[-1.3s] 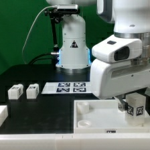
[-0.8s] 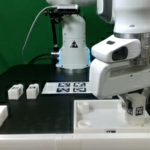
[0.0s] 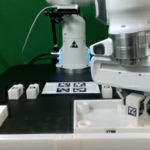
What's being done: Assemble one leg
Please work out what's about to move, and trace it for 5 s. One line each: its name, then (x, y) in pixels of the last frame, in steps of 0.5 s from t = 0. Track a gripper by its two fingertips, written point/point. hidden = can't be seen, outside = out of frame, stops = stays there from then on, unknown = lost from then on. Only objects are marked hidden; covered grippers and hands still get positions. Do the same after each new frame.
gripper: (130, 105)/(142, 108) (133, 105)/(142, 109) (126, 105)/outside (124, 107)/outside (124, 109)/(148, 102) (130, 107)/(141, 104) (129, 106)/(142, 105) (129, 104)/(141, 107) (130, 103)/(141, 108) (122, 103)/(149, 109) (122, 107)/outside

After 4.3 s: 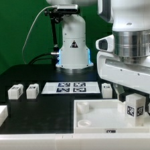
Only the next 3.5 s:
white table leg with markers: (135, 110) (135, 110) (135, 110) (135, 110) (135, 110) (134, 110) (132, 110) (131, 109)
white square tabletop: (109, 116) (109, 116) (109, 116) (109, 116) (109, 116) (108, 116) (106, 116) (105, 116)
gripper: (126, 102)/(146, 109) (121, 106)/outside (124, 108)/(149, 102) (127, 108)/(143, 103) (130, 107)/(141, 104) (128, 105)/(142, 106) (119, 104)/(131, 108) (112, 103)/(139, 110)

